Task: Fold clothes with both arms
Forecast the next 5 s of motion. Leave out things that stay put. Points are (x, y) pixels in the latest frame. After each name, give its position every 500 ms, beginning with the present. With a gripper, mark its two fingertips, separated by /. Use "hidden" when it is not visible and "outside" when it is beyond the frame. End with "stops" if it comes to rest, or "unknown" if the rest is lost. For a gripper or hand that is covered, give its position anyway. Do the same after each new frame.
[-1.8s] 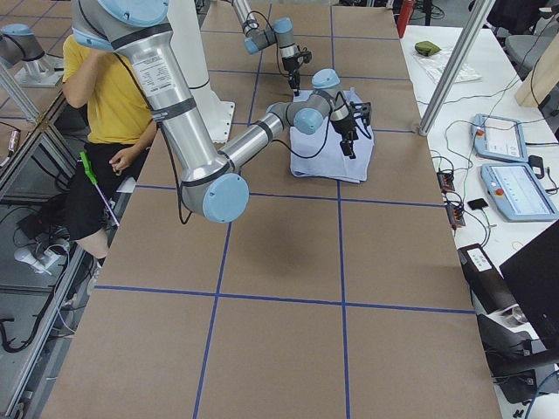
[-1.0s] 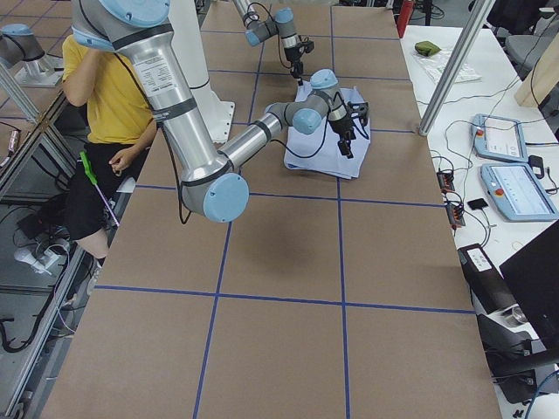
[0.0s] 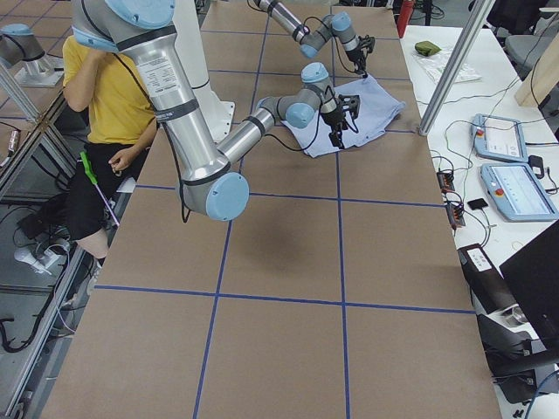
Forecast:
light blue shirt: (344, 115) (348, 114) (352, 112) (356, 110) stops
robot's left gripper: (369, 78)/(369, 78) (380, 73)/(380, 74) (377, 64)/(373, 74) (375, 62)/(370, 74) (375, 62)/(370, 74) (375, 62)/(369, 74) (375, 62)/(369, 74) (375, 62)/(369, 74) (366, 63)/(361, 72) (330, 73)/(327, 77) (298, 88)/(298, 90)
robot's right gripper: (345, 130)/(342, 147) (338, 122)/(334, 140) (327, 121)/(319, 137) (318, 123)/(307, 136) (315, 130)/(304, 142) (315, 135)/(305, 145) (314, 137)/(306, 144) (311, 141)/(311, 141) (311, 136)/(311, 137) stops

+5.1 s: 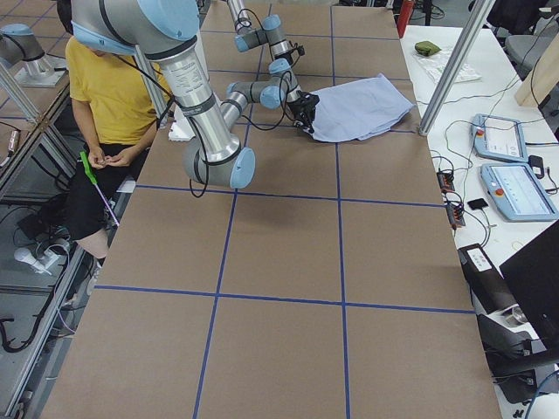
light blue shirt: (356, 109) (356, 109) (356, 109) (355, 109) (336, 112) (309, 116) (296, 118) (299, 118) (303, 118) (308, 118) (313, 118)
robot's left gripper: (294, 90)/(295, 93) (291, 99)/(292, 101) (292, 103)/(293, 105) (292, 104)/(292, 104) (276, 101)/(276, 101) (257, 83)/(257, 83) (251, 70)/(251, 70) (262, 71)/(262, 70) (288, 67)/(288, 67) (319, 74)/(319, 74) (331, 84)/(331, 84)
robot's right gripper: (312, 133)/(312, 133) (313, 133)/(312, 133) (313, 133)/(312, 133) (311, 134)/(311, 134) (281, 121)/(281, 121) (247, 105)/(247, 105) (244, 102)/(244, 102) (265, 97)/(265, 97) (287, 92)/(287, 92) (312, 103)/(312, 104) (329, 111)/(329, 111)

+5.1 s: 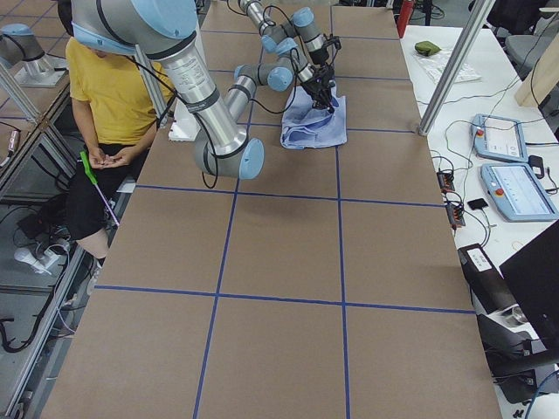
robot's left gripper: (333, 87)/(333, 87) (338, 93)/(338, 93) (341, 95)/(341, 95) (346, 82)/(343, 89) (348, 69)/(342, 77) (346, 48)/(338, 56) (340, 19)/(330, 26) outside/(320, 4) outside/(310, 1) outside outside
robot's right gripper: (332, 112)/(332, 113) (336, 119)/(336, 119) (339, 126)/(339, 126) (346, 114)/(343, 121) (338, 102)/(332, 117) (336, 109)/(332, 122) (345, 133)/(346, 148) (347, 179)/(354, 200) (319, 240)/(326, 269) (280, 286)/(278, 318) (279, 290)/(275, 323)

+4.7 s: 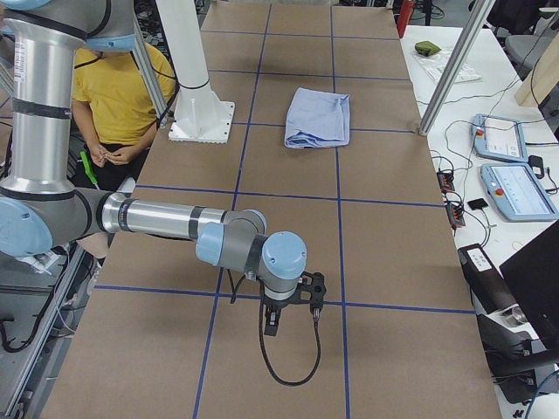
robot's right gripper: (275, 292)/(271, 325) (283, 282)/(278, 315) (282, 277)/(276, 310) (281, 277)/(275, 309) (281, 277)/(275, 309) (280, 277)/(274, 309) (280, 277)/(273, 309) (280, 276)/(274, 308) (280, 274)/(274, 306) (281, 271)/(276, 303) (282, 269)/(277, 301)

